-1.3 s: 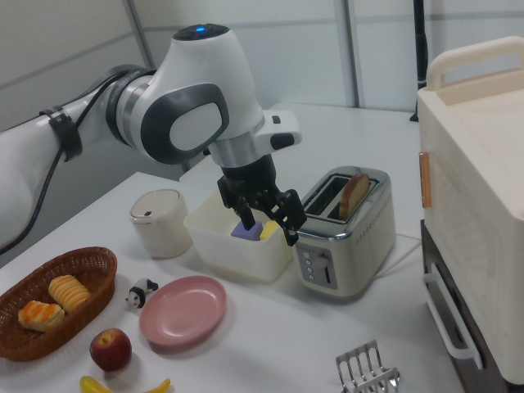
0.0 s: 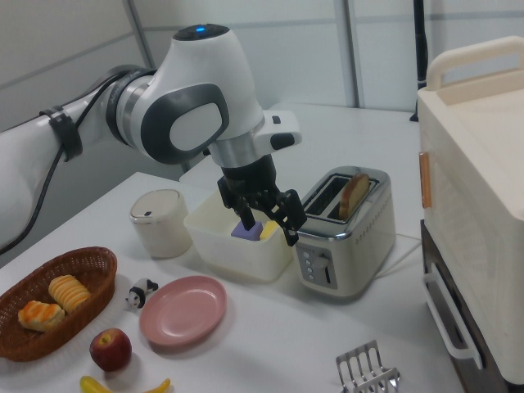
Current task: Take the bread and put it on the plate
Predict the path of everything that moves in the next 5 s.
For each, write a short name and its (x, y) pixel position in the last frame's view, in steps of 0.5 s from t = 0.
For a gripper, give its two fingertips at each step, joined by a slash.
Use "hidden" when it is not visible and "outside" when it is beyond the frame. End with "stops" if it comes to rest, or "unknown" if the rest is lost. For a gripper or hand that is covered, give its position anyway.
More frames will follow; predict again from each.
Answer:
gripper: (294, 242)/(254, 228) (294, 242)/(254, 228) (294, 242)/(254, 228) (294, 242)/(254, 229) (299, 235)/(260, 221) (316, 213)/(279, 198) (338, 201)/(302, 186) (354, 205)/(320, 190) (357, 206)/(324, 192) (355, 204)/(335, 195) (348, 198)/(342, 195)

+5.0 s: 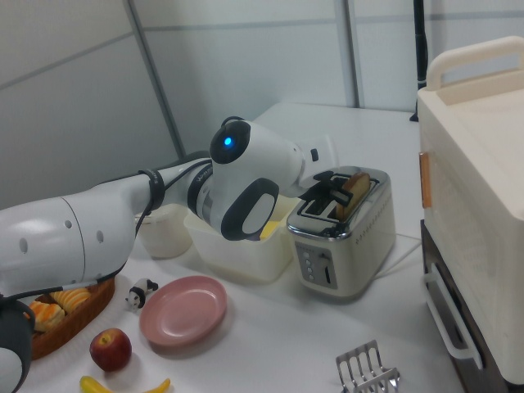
slice of toast bread: (352, 208) (341, 175) (330, 141) (306, 137) (258, 186) (210, 236) (207, 254) (206, 270) (203, 286) (192, 301) (184, 310)
gripper: (348, 199)/(342, 195) (343, 180)/(338, 177) (333, 131)/(328, 127) (296, 123)/(290, 119) (240, 180)/(234, 177) (211, 214)/(205, 212) (210, 248)/(204, 247) (199, 259)/(192, 257) (193, 267)/(182, 264) (188, 265)/(171, 263) (223, 238)/(189, 231)

